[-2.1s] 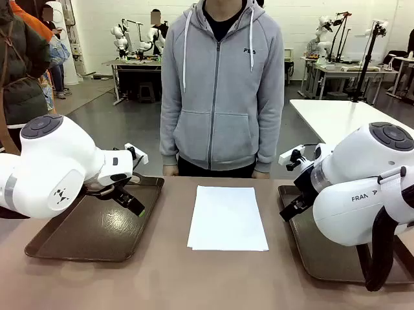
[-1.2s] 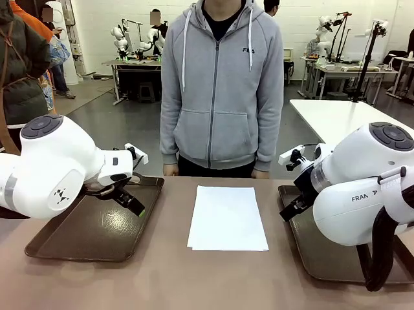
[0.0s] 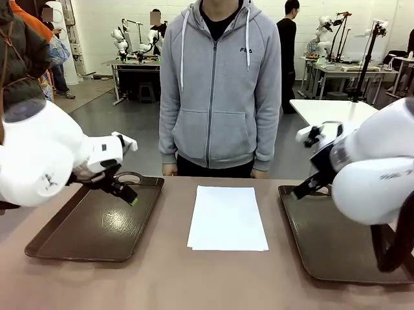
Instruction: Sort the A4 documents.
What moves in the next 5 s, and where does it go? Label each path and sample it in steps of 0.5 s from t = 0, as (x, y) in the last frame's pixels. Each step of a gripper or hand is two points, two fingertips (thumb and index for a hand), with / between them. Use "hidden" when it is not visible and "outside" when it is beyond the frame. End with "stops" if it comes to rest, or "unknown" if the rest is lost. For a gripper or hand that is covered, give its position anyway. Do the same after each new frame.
white A4 sheet: (227, 217) (227, 217) (227, 217) (227, 217) (227, 217) (227, 217) (227, 217) (227, 217) (226, 217) (225, 215) (223, 193)
hand on the left: (175, 176)/(170, 180) (175, 176)/(170, 180) (175, 176)/(170, 180) (175, 176)/(170, 180) (175, 176)/(170, 180) (175, 176)/(170, 180) (183, 181)/(178, 186) (191, 185)/(186, 192) (196, 190)/(190, 195) (197, 195)/(190, 195) (196, 174)/(190, 176)
hand on the right: (252, 178)/(257, 181) (252, 178)/(257, 181) (252, 178)/(257, 181) (252, 178)/(257, 181) (252, 178)/(258, 182) (253, 178)/(258, 182) (252, 183)/(258, 189) (252, 187)/(257, 196) (251, 189)/(256, 199) (248, 188)/(255, 197) (252, 170)/(254, 183)
robot's left gripper: (133, 203)/(111, 191) (106, 160)/(82, 155) (75, 162)/(54, 157) (75, 168)/(56, 165) (76, 169)/(57, 166) (76, 167)/(58, 163) (76, 157)/(57, 153) (75, 155)/(57, 152) stops
robot's right gripper: (318, 184)/(294, 196) (367, 151)/(341, 159) (394, 127)/(371, 133) (399, 126)/(377, 130) (396, 128)/(376, 131) (394, 133)/(375, 136) (397, 149)/(378, 151) stops

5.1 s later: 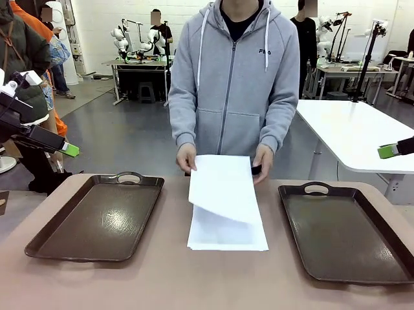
white A4 sheet: (223, 187) (238, 160) (241, 161) (232, 156) (230, 150) (232, 146) (233, 145) (233, 145) (226, 144) (224, 144) (222, 144)
hand on the left: (195, 169)/(190, 172) (209, 152)/(202, 157) (212, 151)/(205, 155) (204, 148)/(197, 153) (149, 141)/(135, 144) (132, 160)/(110, 168) (131, 166)/(107, 176) (131, 168)/(106, 178) (128, 173)/(104, 185) stops
hand on the right: (254, 165)/(254, 180) (256, 158)/(268, 161) (259, 156)/(271, 158) (252, 153)/(264, 155) (252, 149)/(263, 152) (256, 148)/(266, 150) (256, 147)/(266, 149) (254, 147)/(265, 149) (249, 146)/(260, 149) (247, 145)/(258, 148) (244, 145)/(256, 147)
robot's left gripper: (75, 153)/(57, 150) (75, 153)/(57, 150) (75, 153)/(57, 150) (75, 153)/(57, 150) (75, 153)/(57, 150) (75, 153)/(57, 150) (75, 153)/(57, 150) (75, 153)/(57, 150) (75, 153)/(57, 150) (105, 142)/(91, 153) (159, 132)/(151, 152)

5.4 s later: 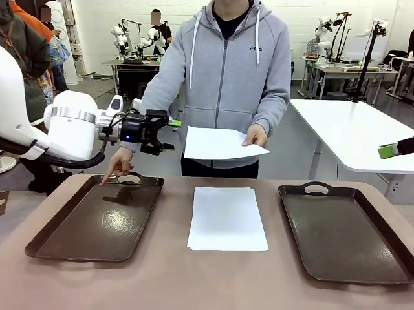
white A4 sheet: (221, 143) (221, 143) (221, 143) (221, 143) (221, 145) (222, 148) (221, 157) (219, 162) (217, 161) (207, 156) (185, 159)
hand on the left: (125, 174)/(101, 185) (125, 174)/(101, 185) (125, 174)/(101, 185) (125, 174)/(101, 186) (125, 174)/(101, 187) (125, 175)/(101, 188) (125, 175)/(101, 188) (123, 174)/(100, 186) (121, 171)/(99, 182) (124, 164)/(103, 176) (134, 157)/(113, 167)
hand on the right: (243, 145)/(254, 147) (243, 144)/(254, 147) (243, 143)/(254, 146) (242, 143)/(254, 146) (242, 143)/(254, 146) (243, 143)/(255, 147) (246, 142)/(254, 148) (249, 141)/(255, 149) (251, 144)/(255, 152) (252, 159)/(257, 162) (260, 173)/(264, 175)
robot's left gripper: (181, 126)/(176, 147) (200, 131)/(196, 155) (202, 128)/(200, 154) (203, 130)/(202, 146) (204, 139)/(204, 141) (204, 140)/(204, 140) (205, 141)/(205, 141) (204, 141)/(204, 141) (204, 141)/(204, 141) (203, 142)/(203, 142) (178, 141)/(178, 142)

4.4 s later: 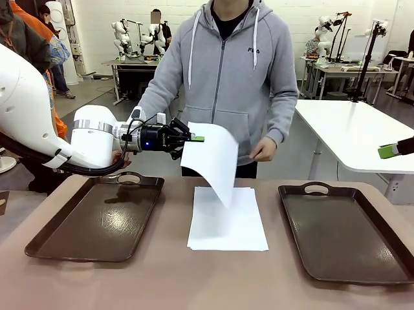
white A4 sheet: (211, 157) (193, 154) (164, 177) (155, 199) (138, 211) (120, 213) (112, 215) (107, 215) stops
hand on the left: (123, 165)/(102, 177) (129, 158)/(107, 170) (141, 154)/(123, 163) (134, 155)/(116, 164) (133, 157)/(113, 166) (134, 157)/(111, 169) (133, 157)/(110, 170) (132, 157)/(109, 172) (131, 157)/(108, 171) (131, 156)/(107, 171) (136, 156)/(116, 168)
hand on the right: (250, 156)/(255, 160) (260, 172)/(264, 174) (260, 176)/(263, 178) (257, 177)/(262, 180) stops
robot's left gripper: (204, 141)/(204, 141) (185, 139)/(185, 140) (157, 156)/(157, 156) (152, 177)/(152, 177) (134, 194)/(134, 194) (111, 198)/(111, 198) (100, 203)/(100, 203) (97, 202)/(97, 202) (96, 203)/(96, 203) (101, 198)/(95, 201) (105, 193)/(89, 200)

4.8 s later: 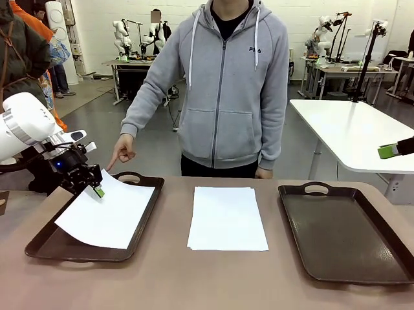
white A4 sheet: (226, 218) (226, 218) (226, 218) (226, 218) (226, 218) (226, 218) (226, 218) (225, 217) (223, 215) (221, 214) (218, 213)
hand on the left: (130, 156)/(107, 170) (144, 156)/(130, 165) (160, 158)/(153, 163) (179, 169)/(174, 173) (179, 173)/(174, 176) (181, 173)/(176, 176) (183, 174)/(178, 177) (188, 179)/(181, 181) (195, 188)/(184, 189) (198, 193)/(186, 193) (196, 191)/(185, 191)
hand on the right: (256, 177)/(261, 181) (257, 177)/(261, 181) (257, 177)/(261, 181) (256, 177)/(261, 181) (256, 177)/(260, 181) (255, 177)/(260, 181) (255, 177)/(260, 181) (253, 182)/(259, 186) (249, 190)/(258, 194) (247, 195)/(257, 199) (246, 193)/(256, 199)
robot's left gripper: (104, 195)/(91, 201) (104, 189)/(83, 198) (102, 187)/(79, 196) (102, 186)/(80, 196) (102, 187)/(80, 196) (102, 187)/(80, 196) (102, 187)/(80, 196) (102, 187)/(80, 196) (100, 179)/(78, 186) (85, 145)/(68, 142) (79, 142)/(70, 134)
robot's right gripper: (400, 151)/(380, 154) (400, 151)/(380, 154) (400, 151)/(380, 154) (400, 151)/(380, 154) (400, 151)/(380, 154) (400, 151)/(380, 154) (400, 151)/(380, 154) (400, 151)/(380, 154) (408, 145)/(387, 148) outside/(404, 134) (399, 141)/(380, 145)

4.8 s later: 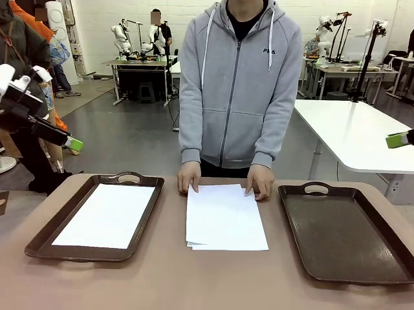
white A4 sheet: (219, 214) (216, 212) (213, 210) (212, 200) (218, 170) (219, 155) (215, 155) (216, 152) (219, 149) (219, 151) (223, 155)
hand on the left: (197, 192)/(186, 192) (194, 189)/(185, 189) (191, 187)/(184, 187) (193, 176)/(185, 177) (197, 150)/(188, 151) (197, 139)/(186, 142) (193, 142)/(183, 145) (191, 143)/(180, 145) (189, 143)/(179, 145) (192, 145)/(181, 147) (195, 147)/(184, 149)
hand on the right: (246, 194)/(256, 199) (245, 191)/(256, 199) (245, 189)/(256, 198) (248, 178)/(255, 190) (252, 153)/(255, 162) (250, 147)/(256, 151) (247, 145)/(253, 148) (260, 146)/(271, 151) (285, 151)/(305, 162) (322, 191)/(345, 204) (325, 195)/(349, 209)
robot's left gripper: (80, 147)/(70, 138) (83, 138)/(73, 135) (90, 141)/(78, 145) stops
robot's right gripper: (409, 138)/(388, 142) (395, 141)/(376, 145) stops

